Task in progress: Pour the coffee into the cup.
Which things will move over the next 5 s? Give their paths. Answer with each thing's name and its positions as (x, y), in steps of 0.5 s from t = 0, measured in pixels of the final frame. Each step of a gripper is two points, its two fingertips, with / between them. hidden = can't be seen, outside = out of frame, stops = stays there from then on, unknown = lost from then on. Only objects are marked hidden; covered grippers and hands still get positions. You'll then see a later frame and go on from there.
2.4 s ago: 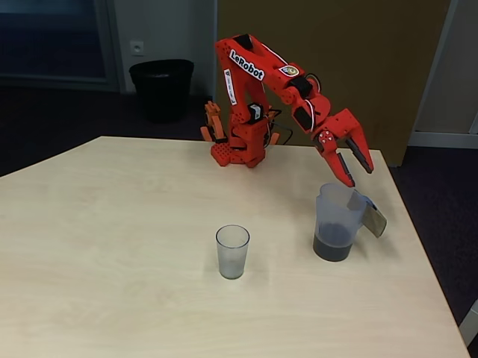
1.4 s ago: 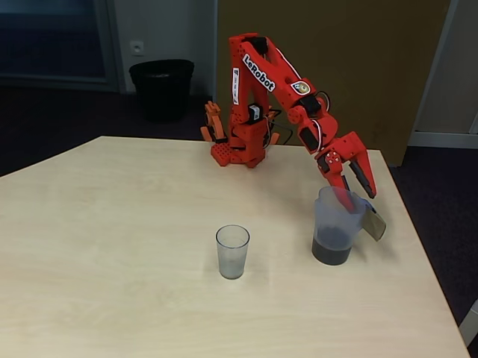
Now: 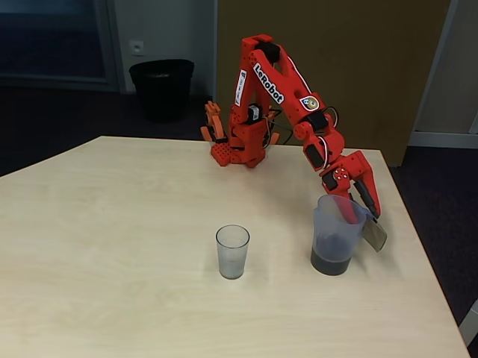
translucent plastic pitcher: (339, 234) (338, 237) (340, 241) (343, 244) (346, 248) (337, 246) (322, 235) (305, 229) (301, 225) (295, 223) (290, 222)
gripper: (382, 221)/(370, 229) (382, 223)/(371, 230) (379, 230)/(369, 237) (379, 231)/(377, 232) (380, 232)/(379, 232) (368, 234)/(367, 235) (352, 223)/(351, 223) (336, 216)/(335, 216) (335, 210)/(334, 210) (331, 209)/(331, 209) (330, 207)/(329, 207)

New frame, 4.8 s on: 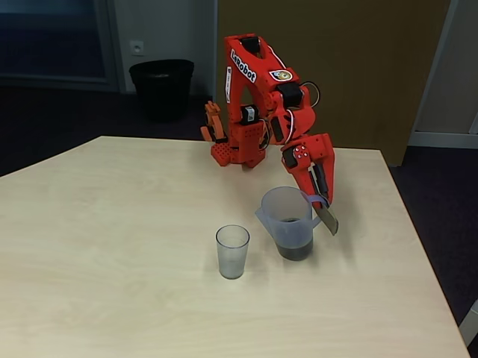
translucent plastic pitcher: (291, 222) (289, 220) (288, 218) (289, 222) (289, 227) (290, 231) (289, 231) (289, 232) (293, 230) (294, 227) (292, 226)
gripper: (330, 207)/(329, 208) (330, 203)/(329, 203) (332, 200)/(331, 200) (330, 206)/(329, 207) (330, 214)/(329, 214) (336, 212)/(335, 212) (335, 210)/(334, 210) (328, 210)/(327, 211) (327, 203)/(326, 204) (326, 198)/(325, 198) (315, 196)/(314, 197)

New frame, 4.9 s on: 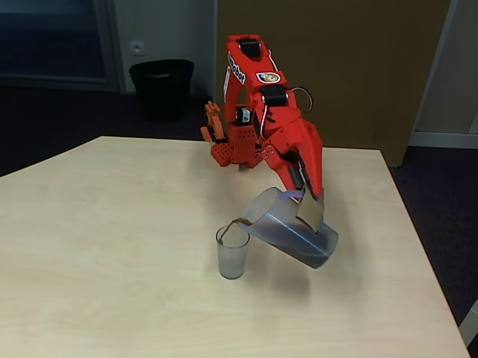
translucent plastic pitcher: (291, 226) (293, 224) (295, 223) (297, 223) (299, 223) (301, 223) (301, 223) (300, 222) (301, 221) (299, 222) (294, 224)
gripper: (318, 197)/(317, 198) (314, 193)/(314, 194) (316, 190)/(315, 190) (316, 190)/(315, 191) (315, 191)/(314, 192) (315, 189)/(315, 190) (310, 189)/(310, 190) (311, 189)/(310, 190) (311, 187)/(311, 188) (306, 187)/(305, 188) (306, 187)/(306, 188)

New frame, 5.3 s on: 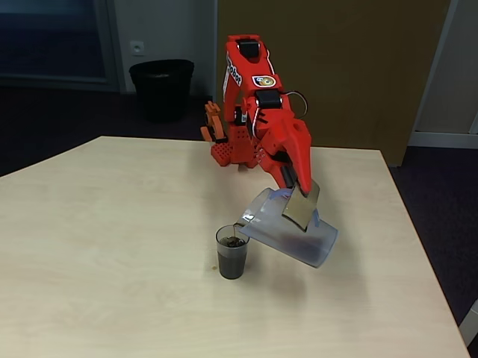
translucent plastic pitcher: (291, 225) (288, 225) (302, 226) (321, 232) (339, 243) (355, 248) stops
gripper: (306, 193)/(305, 194) (314, 192)/(313, 193) (336, 205)/(335, 205) (371, 211)/(370, 211) (378, 224)/(377, 224) (383, 231)/(383, 231) (387, 231)/(387, 231) (387, 231)/(386, 232) (383, 227)/(379, 230) (374, 225)/(368, 228) (365, 217)/(359, 220)

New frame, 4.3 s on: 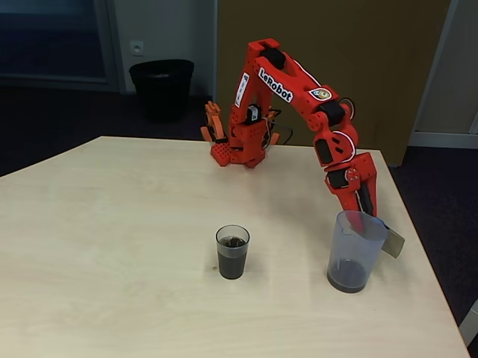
gripper: (378, 226)/(372, 230) (369, 220)/(363, 224) (354, 208)/(350, 210) (327, 189)/(327, 189) (303, 190)/(303, 190) (281, 200)/(281, 200) (274, 194)/(274, 194) (280, 191)/(280, 191) stops

